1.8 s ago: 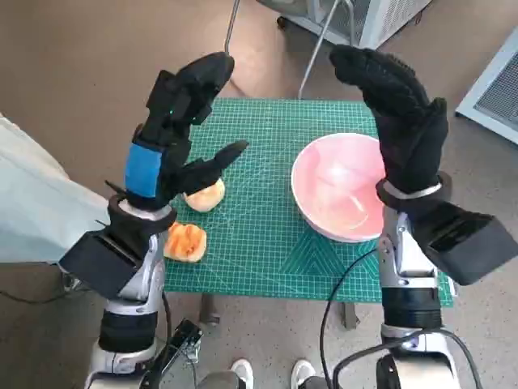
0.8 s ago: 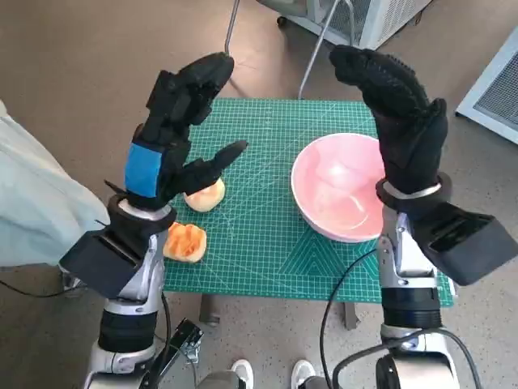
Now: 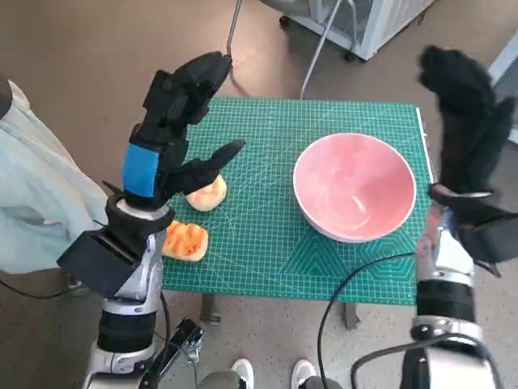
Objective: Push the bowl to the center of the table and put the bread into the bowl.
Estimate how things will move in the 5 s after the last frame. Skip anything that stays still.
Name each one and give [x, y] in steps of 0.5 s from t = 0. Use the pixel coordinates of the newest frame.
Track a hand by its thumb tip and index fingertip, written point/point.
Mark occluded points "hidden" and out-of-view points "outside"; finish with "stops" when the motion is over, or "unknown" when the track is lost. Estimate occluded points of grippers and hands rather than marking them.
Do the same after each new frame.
pink bowl: [351, 187] [351, 187] [351, 187] [345, 188] [325, 190] [309, 189] [297, 187] stops
hand on the left: [243, 143]/[229, 58] [242, 143]/[227, 59] [241, 143]/[226, 59] [239, 145]/[224, 62] [233, 149]/[218, 69] [227, 154]/[211, 75] [212, 158]/[197, 80] [166, 171]/[160, 93] [143, 216]/[166, 146] [138, 253]/[175, 191] [147, 271]/[192, 219]
hand on the right: [511, 98]/[426, 50] [516, 122]/[460, 88] [487, 138]/[441, 121] [460, 150]/[423, 136] [429, 144]/[395, 134] [414, 133]/[380, 125] [408, 116]/[372, 108] [426, 83]/[374, 63] [441, 77]/[342, 34] [436, 105]/[325, 54] [429, 104]/[318, 55]

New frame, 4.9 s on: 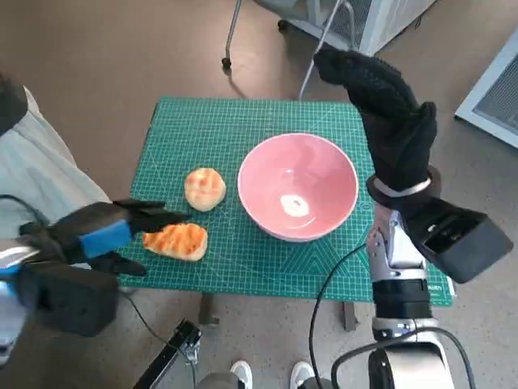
long ridged bread: [172, 239] [172, 239] [170, 239] [164, 236] [163, 214] [166, 181] [215, 145] [271, 138] [294, 156] [298, 177] [289, 196]
hand on the left: [145, 271]/[189, 217] [157, 268]/[200, 224] [165, 260]/[201, 226] [164, 253]/[194, 224] [164, 233]/[192, 201] [167, 202]/[193, 165] [211, 169]/[240, 128] [268, 159]/[301, 122] [287, 173]/[324, 139] [277, 182]/[320, 136] [244, 172]/[289, 109]
hand on the right: [429, 104]/[318, 54] [428, 104]/[318, 55] [427, 106]/[317, 58] [425, 108]/[315, 61] [424, 110]/[315, 63] [425, 111]/[316, 65] [429, 114]/[320, 68] [438, 115]/[328, 68] [444, 118]/[335, 70] [447, 122]/[339, 74] [446, 124]/[339, 75]

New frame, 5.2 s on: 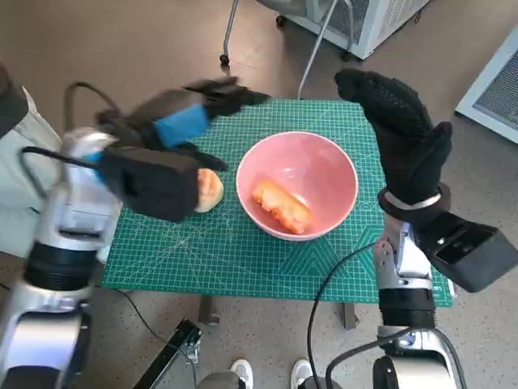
long ridged bread: [282, 205] [288, 204] [298, 194] [304, 187] stops
round bread bun: [204, 190] [204, 190] [204, 190] [204, 190] [204, 190] [202, 192] [196, 179] [206, 122] [257, 114] [282, 171] [290, 199]
hand on the left: [226, 167]/[269, 97] [193, 171]/[226, 108] [190, 184]/[223, 127] [193, 197]/[222, 145] [201, 207]/[223, 162] [201, 209]/[221, 175] [194, 196]/[215, 164] [203, 146]/[227, 105] [251, 140]/[283, 99] [270, 193]/[311, 151] [268, 174]/[301, 109]

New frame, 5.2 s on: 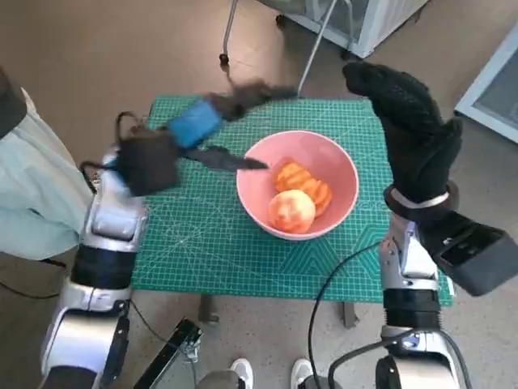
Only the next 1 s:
hand on the left: [267, 166]/[297, 92] [256, 150]/[265, 71] [245, 133]/[234, 49]
hand on the right: [457, 120]/[346, 67] [465, 109]/[353, 49] [472, 99]/[360, 32]

